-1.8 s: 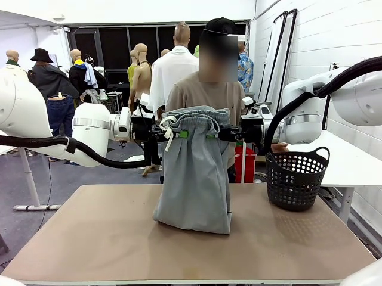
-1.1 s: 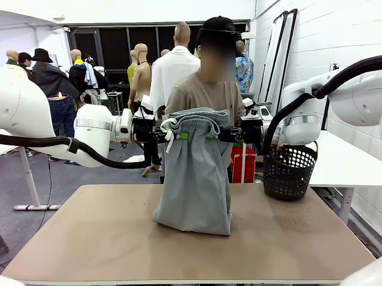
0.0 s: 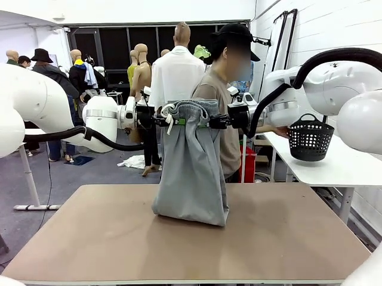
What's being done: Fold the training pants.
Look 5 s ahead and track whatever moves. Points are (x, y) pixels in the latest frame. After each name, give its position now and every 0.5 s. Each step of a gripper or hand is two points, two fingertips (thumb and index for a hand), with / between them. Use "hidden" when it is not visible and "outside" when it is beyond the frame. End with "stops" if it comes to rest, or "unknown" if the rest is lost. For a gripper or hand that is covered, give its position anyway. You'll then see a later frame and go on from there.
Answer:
gray training pants: (192, 164) (192, 164) (192, 158) (190, 151) (188, 150) (188, 154) (189, 157) (189, 165) (189, 171) (189, 173) (188, 179)
human hand on the left: outside outside (239, 181)/(237, 187) (240, 180)/(238, 186) (241, 180)/(238, 186) (241, 180)/(238, 186) (241, 180)/(238, 186) (246, 176)/(244, 182) (247, 172)/(246, 180) (247, 171)/(244, 179) (243, 176)/(240, 182)
robot's left gripper: (185, 122)/(185, 121) (186, 122)/(186, 121) (186, 120)/(186, 120) (186, 113)/(186, 113) (187, 107)/(186, 107) (187, 116)/(187, 115) (185, 126)/(185, 126) (183, 137)/(183, 137) (182, 149)/(181, 149) (182, 149)/(182, 149) (180, 157)/(180, 158)
robot's right gripper: (198, 124)/(199, 124) (199, 124)/(199, 125) (200, 120)/(200, 121) (195, 116)/(195, 116) (193, 110)/(194, 111) (194, 118)/(195, 119) (195, 126)/(195, 127) (196, 138)/(197, 139) (199, 152)/(199, 152) (199, 152)/(199, 152) (199, 158)/(199, 158)

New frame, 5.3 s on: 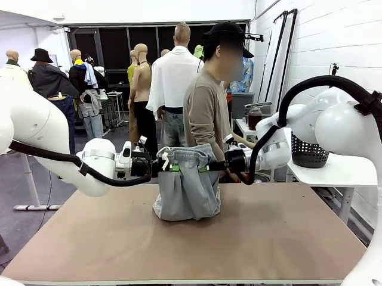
gray training pants: (188, 184) (188, 194) (188, 199) stops
human hand on the right: (263, 146)/(266, 153) (258, 153)/(260, 160) outside outside outside outside outside outside outside outside outside
robot's left gripper: (179, 170)/(178, 171) (178, 184)/(178, 185) (179, 188)/(179, 189) (181, 188)/(180, 190) (181, 189)/(181, 190) (185, 190)/(184, 192) (184, 192)/(184, 193) (184, 193)/(184, 194) (184, 193)/(183, 195) (178, 187)/(174, 198) (167, 180)/(160, 197)
robot's right gripper: (199, 170)/(199, 170) (199, 183)/(200, 182) (200, 188)/(200, 187) (199, 188)/(199, 187) (199, 189)/(199, 188) (202, 191)/(202, 190) (202, 193)/(201, 192) (202, 194)/(201, 193) (203, 195)/(203, 193) (215, 193)/(211, 185) (224, 191)/(218, 180)

